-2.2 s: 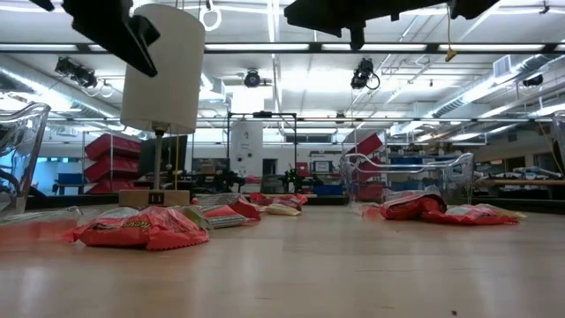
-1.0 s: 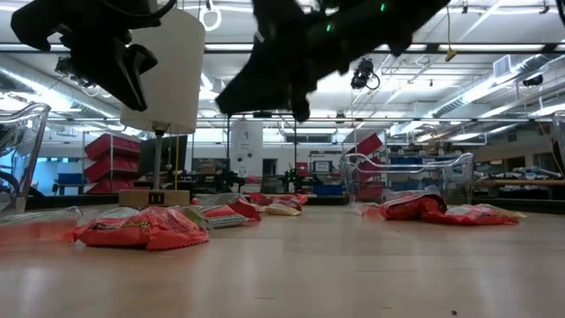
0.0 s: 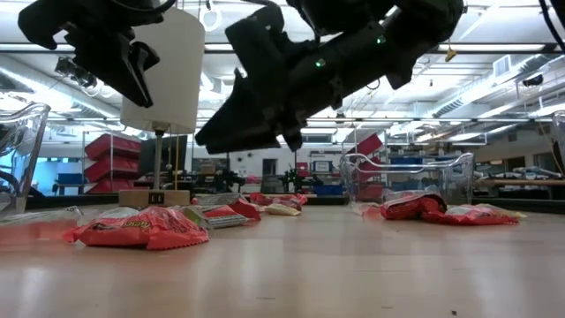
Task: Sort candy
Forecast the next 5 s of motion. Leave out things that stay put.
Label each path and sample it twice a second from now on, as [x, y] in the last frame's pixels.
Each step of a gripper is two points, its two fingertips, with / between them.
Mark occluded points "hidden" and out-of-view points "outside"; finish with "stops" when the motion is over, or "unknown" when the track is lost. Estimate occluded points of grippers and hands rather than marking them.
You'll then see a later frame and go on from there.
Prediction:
green candy in clear wrapper: [183, 213] [183, 211] [184, 210] [186, 204] [201, 151] [219, 87] [237, 22] [236, 17] [235, 15] [234, 18] [207, 16]
robot's left gripper: [150, 106]/[144, 105] [149, 106]/[143, 105] [149, 106]/[144, 105] [150, 106]/[144, 104] [161, 87]/[154, 83] [199, 41]/[194, 30] [220, 33]/[220, 18] [232, 32]/[234, 18] [248, 36]/[249, 29] [248, 31]/[248, 30] [219, 38]/[219, 38]
robot's right gripper: [196, 141]/[207, 149] [194, 208]/[207, 211] [205, 215]/[216, 217] [209, 215]/[209, 215] [204, 130]/[204, 130] [258, 55]/[258, 55] [259, 22]/[259, 22] [255, 11]/[255, 11] [254, 12]/[254, 12] [255, 13]/[256, 12] [282, 27]/[292, 20]

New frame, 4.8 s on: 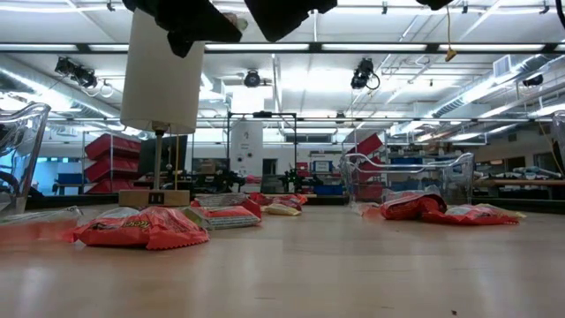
green candy in clear wrapper: [233, 23] [168, 5] hidden hidden hidden hidden hidden hidden hidden hidden hidden
robot's left gripper: [240, 40]/[240, 40] [144, 16]/[144, 16] outside outside outside outside outside outside outside outside outside
robot's right gripper: [268, 16]/[276, 11] [284, 29]/[294, 22] [285, 33]/[295, 26] [286, 37]/[295, 31] [286, 37]/[296, 31] [286, 37]/[296, 31] [286, 37]/[295, 31] [285, 37]/[296, 31] [285, 37]/[296, 31] [284, 36]/[294, 30] [281, 29]/[291, 24]

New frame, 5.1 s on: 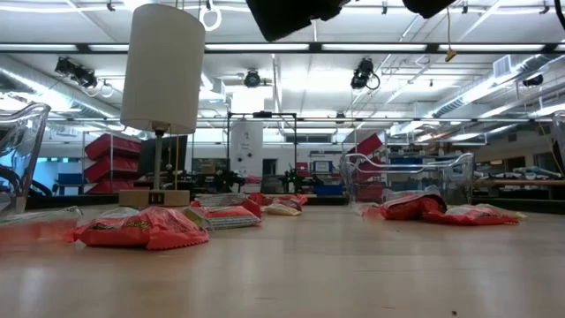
robot's left gripper: outside outside outside outside [143, 8]/[138, 7] outside [151, 1]/[149, 0] stops
robot's right gripper: [277, 23]/[288, 19] outside outside [170, 12]/[176, 23] [162, 30]/[168, 39] [102, 74]/[111, 82] [90, 114]/[101, 121] [82, 156]/[95, 158] [76, 184]/[94, 183] [85, 216]/[102, 211] [81, 211]/[96, 207]

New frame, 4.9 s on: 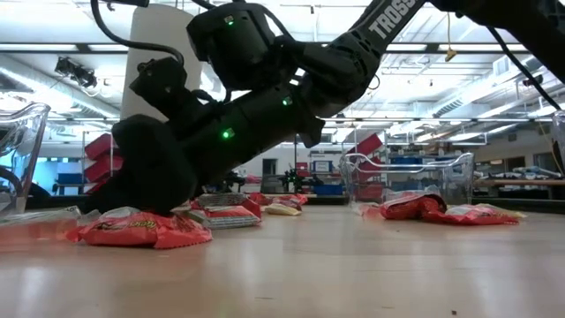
robot's left gripper: [150, 4]/[147, 3] [150, 4]/[147, 3] [150, 4]/[147, 3] [150, 4]/[147, 3] [148, 3]/[146, 2] [87, 45]/[84, 43] [116, 100]/[116, 100] [113, 185]/[113, 185] [106, 199]/[106, 199] [98, 224]/[98, 224] [73, 195]/[73, 195]
robot's right gripper: [80, 210]/[96, 206] [86, 211]/[92, 209] [95, 206]/[95, 206] [91, 165]/[91, 165] [88, 175]/[88, 175] [241, 112]/[241, 112] [286, 83]/[286, 83] [282, 77]/[282, 77] [281, 75]/[281, 75] [277, 69]/[277, 69] [277, 68]/[277, 68]

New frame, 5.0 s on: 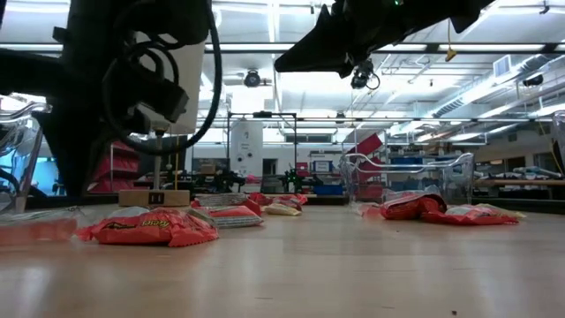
robot's left gripper: [73, 195]/[73, 195] [74, 204]/[74, 204] [66, 218]/[66, 218] [82, 225]/[82, 225] [146, 217]/[146, 217] [159, 186]/[159, 186] [172, 176]/[172, 177] [172, 176]/[176, 178] [141, 193]/[153, 197] [158, 196]/[172, 198] [147, 211]/[161, 214]

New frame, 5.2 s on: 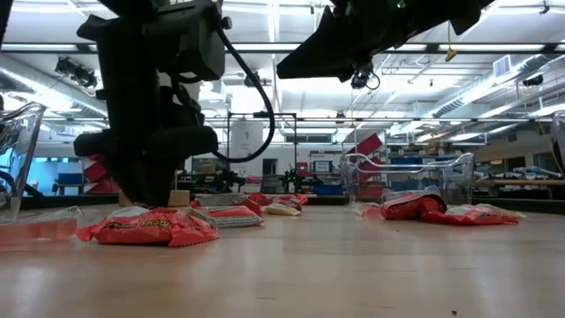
green candy in clear wrapper: hidden hidden [150, 194] [141, 135] [104, 49] hidden hidden hidden hidden hidden hidden
robot's left gripper: [144, 215]/[157, 218] [157, 216]/[157, 216] [171, 205]/[171, 205] [160, 146]/[160, 146] [112, 46]/[112, 46] outside outside outside outside outside outside
robot's right gripper: [278, 72]/[279, 75] [278, 72]/[279, 75] [278, 73]/[279, 75] [278, 79]/[279, 81] [278, 78]/[279, 81] [270, 59]/[271, 62] [267, 50]/[268, 54] [266, 45]/[268, 49] stops

